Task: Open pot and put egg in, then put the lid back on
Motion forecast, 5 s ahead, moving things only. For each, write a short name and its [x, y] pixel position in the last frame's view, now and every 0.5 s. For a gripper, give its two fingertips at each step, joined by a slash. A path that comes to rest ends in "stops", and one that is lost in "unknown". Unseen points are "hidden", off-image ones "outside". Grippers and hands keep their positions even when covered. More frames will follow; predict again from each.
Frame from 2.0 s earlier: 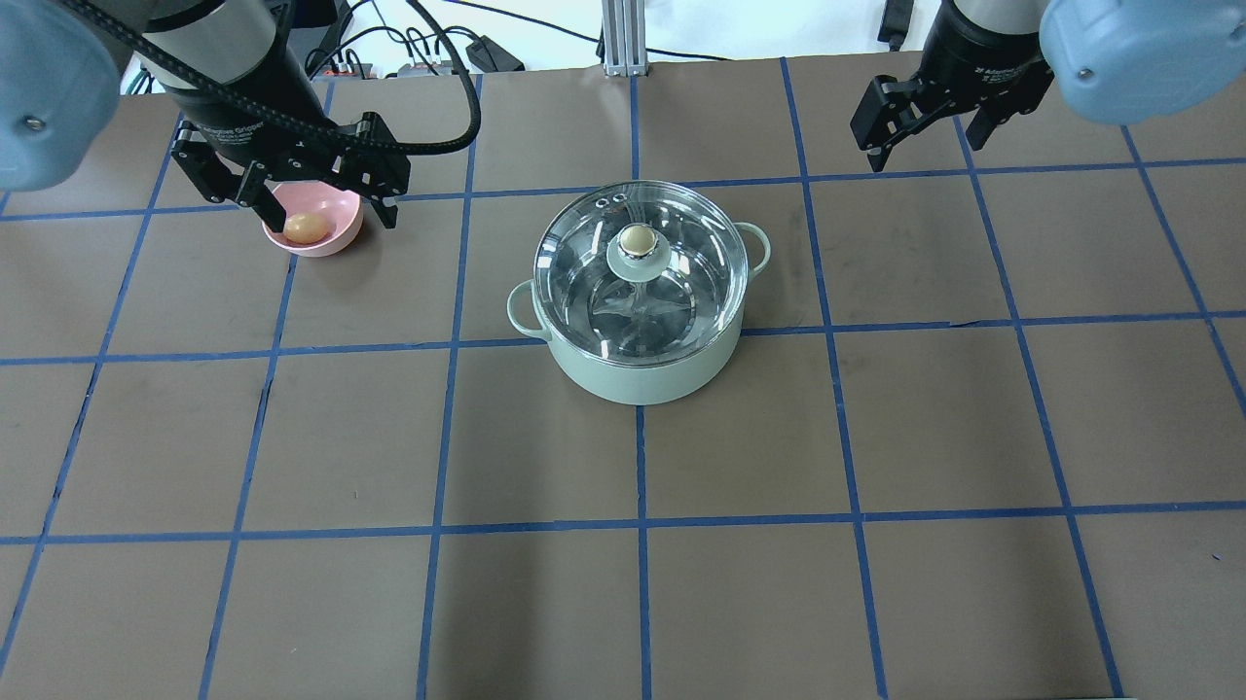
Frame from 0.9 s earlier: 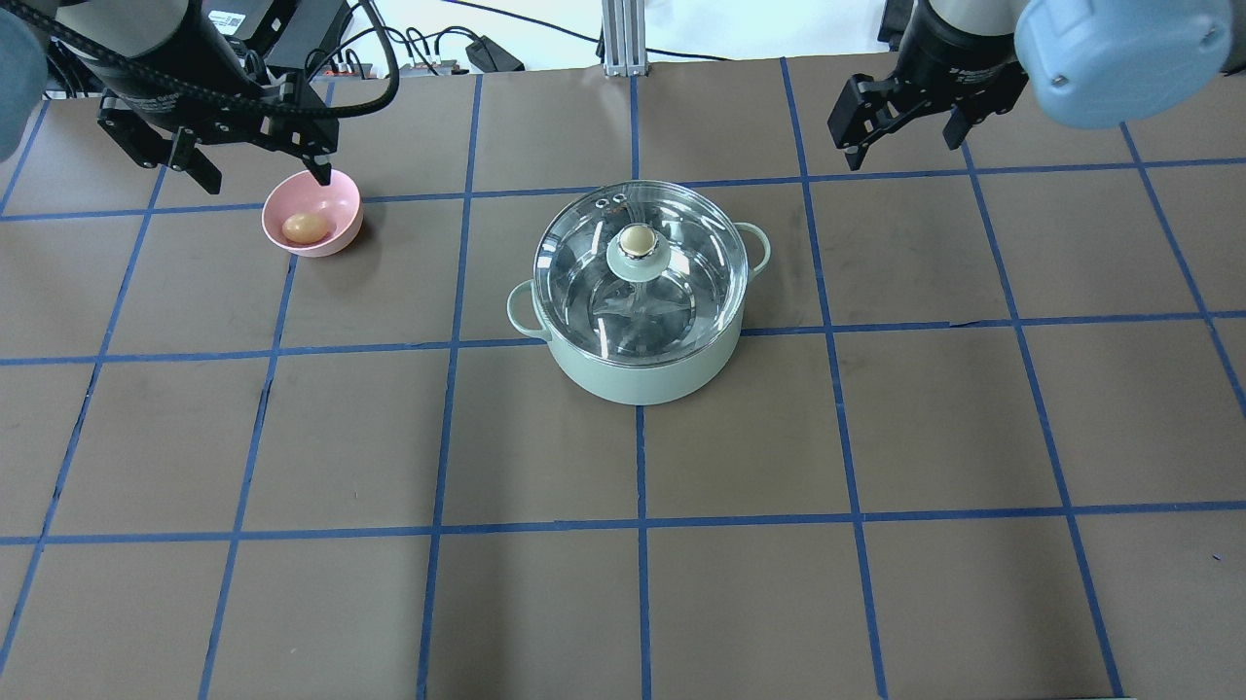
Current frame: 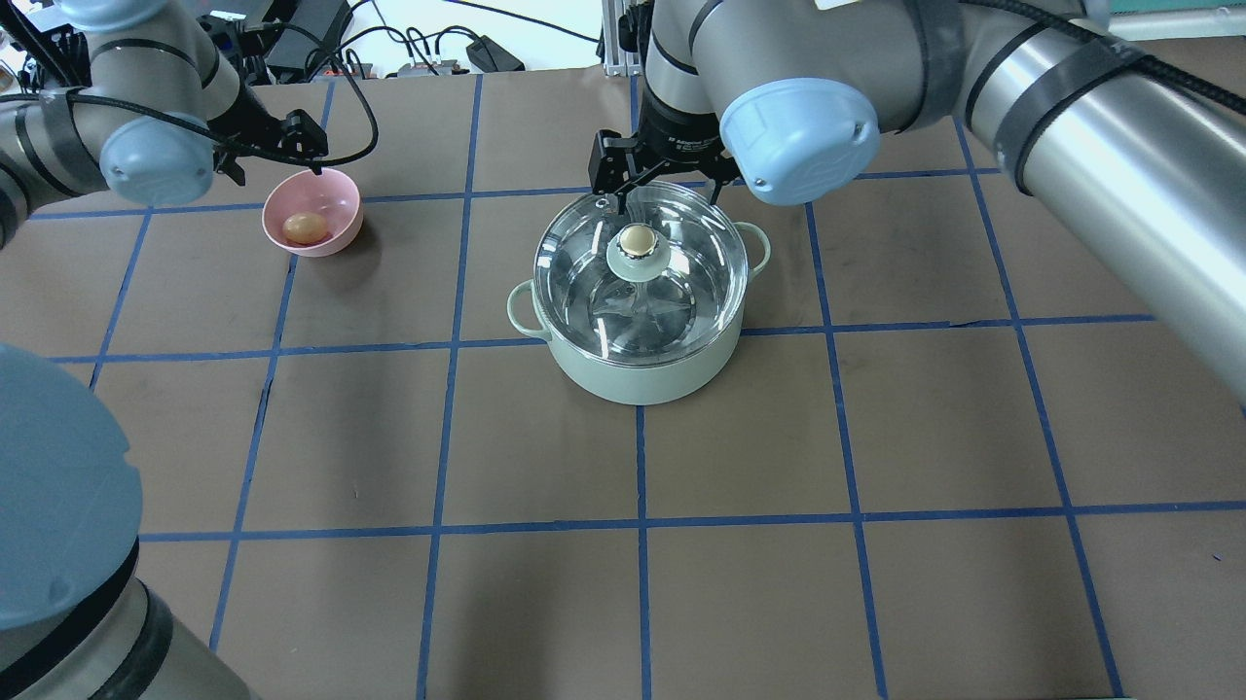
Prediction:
brown egg: [306, 227] [306, 227] [306, 227] [307, 227] [311, 227] [315, 227] [330, 215] [357, 191] [393, 173] [569, 240] [646, 286]
glass pot lid: [641, 272] [641, 272] [641, 272] [641, 272] [641, 272] [641, 272] [677, 256] [745, 226] [816, 198] [949, 197] [1018, 196]
robot's left gripper: [252, 182]/[320, 172] [271, 202]/[335, 193] [273, 215]/[337, 207] [276, 220]/[339, 212] [293, 227]/[353, 218] [300, 228]/[345, 222] [295, 221]/[338, 216] [274, 190]/[322, 184] [411, 169]/[463, 158] [580, 228]/[631, 214] [619, 288]/[668, 277]
robot's right gripper: [614, 218]/[697, 210] [602, 241]/[681, 233] [606, 253]/[683, 245] [609, 260]/[685, 252] [607, 261]/[680, 254] [616, 264]/[668, 259] [613, 255]/[656, 252] [657, 214]/[702, 208] [847, 176]/[895, 168] [961, 178]/[1011, 169] [1008, 177]/[1057, 167]

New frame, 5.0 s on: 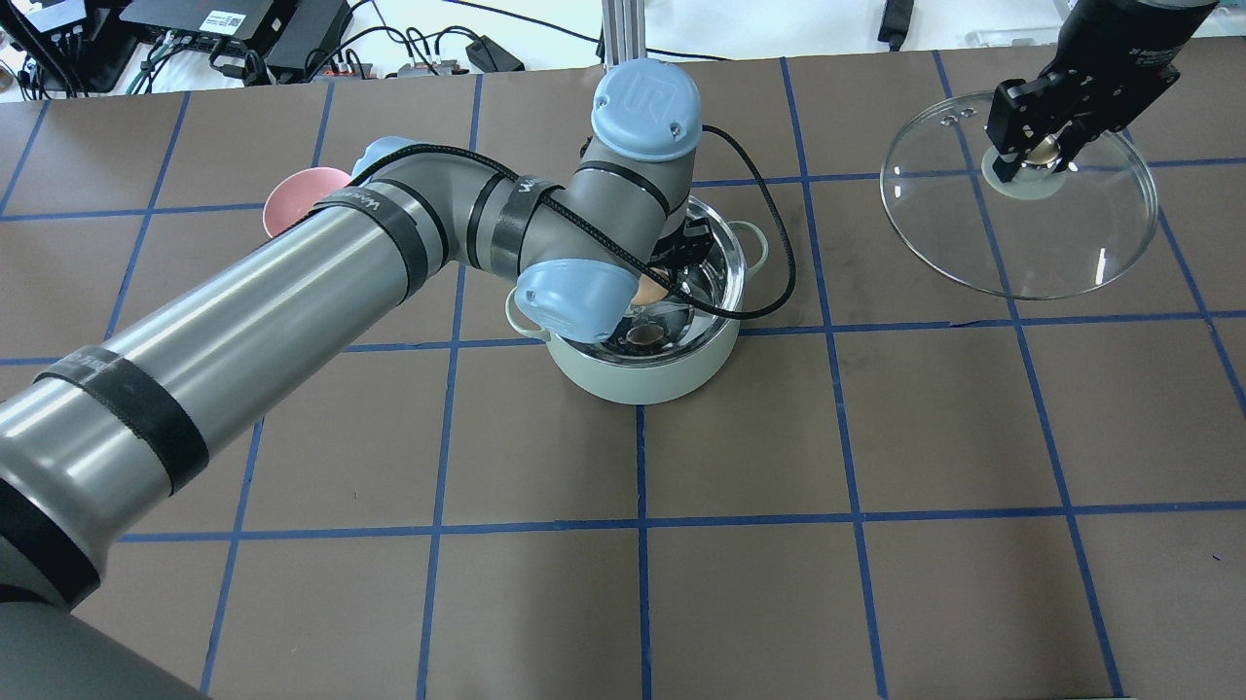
brown egg: [646, 286] [646, 292] [645, 303] [643, 309] [646, 303] [635, 298] [649, 307] [654, 311] [651, 309] [640, 301] [636, 298]
glass pot lid: [1018, 196] [1021, 197] [1023, 200] [1024, 200] [1024, 200] [1013, 200] [843, 206] [734, 232] [691, 244] [651, 257] [634, 263]
robot's left gripper: [619, 286]/[667, 274] [619, 304]/[666, 294] [617, 305]/[665, 294] [614, 301]/[670, 289] [606, 264]/[681, 247] [502, 260]/[595, 244] [366, 250]/[471, 230] [303, 227]/[407, 214] [293, 229]/[398, 229] [286, 210]/[391, 215] [286, 211]/[393, 210]
robot's right gripper: [1007, 177]/[1056, 167] [1010, 181]/[1059, 172] [1011, 181]/[1060, 172] [1011, 182]/[1060, 173] [1012, 183]/[1061, 174] [984, 178]/[1033, 169] [827, 190]/[875, 179] [714, 217]/[761, 206] [646, 241]/[691, 231] [616, 251]/[659, 241] [611, 256]/[653, 247]

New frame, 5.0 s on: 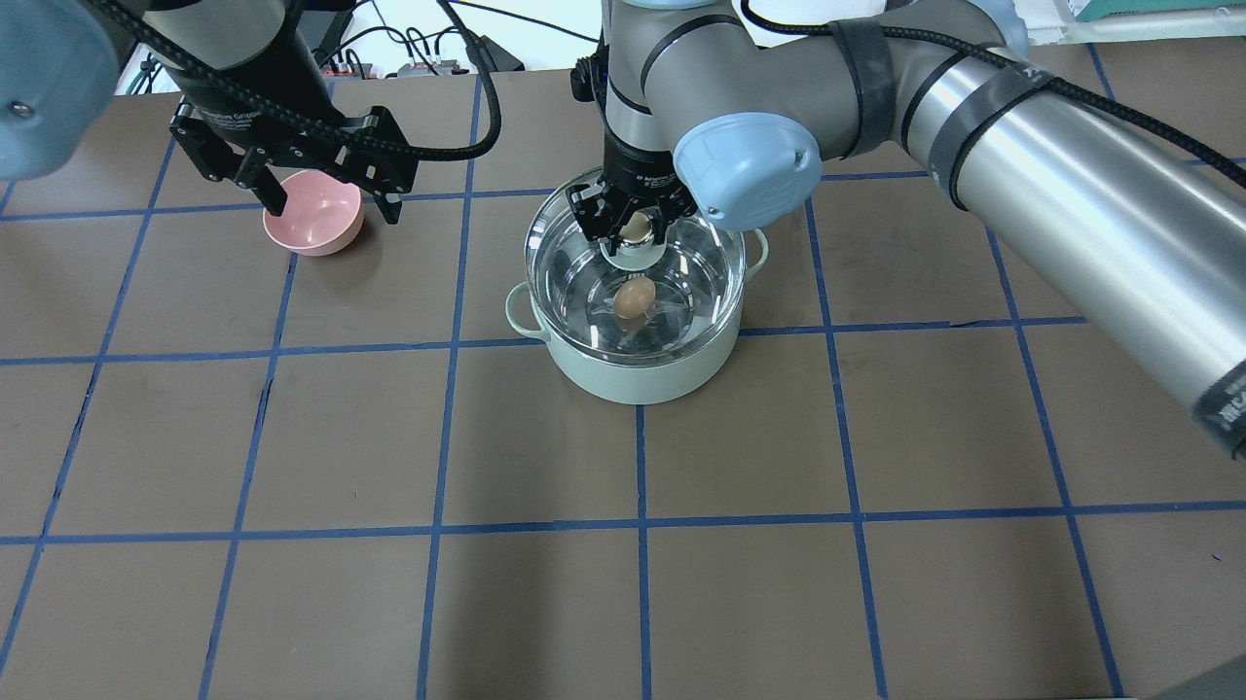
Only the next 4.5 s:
robot's right gripper: [611, 256]/[653, 246] [612, 263]/[652, 253] [616, 268]/[656, 258] [616, 271]/[656, 261] [607, 271]/[666, 253] [603, 269]/[677, 247] [635, 245]/[713, 223] [740, 196]/[828, 182] [848, 158]/[945, 155] [864, 164]/[963, 163]

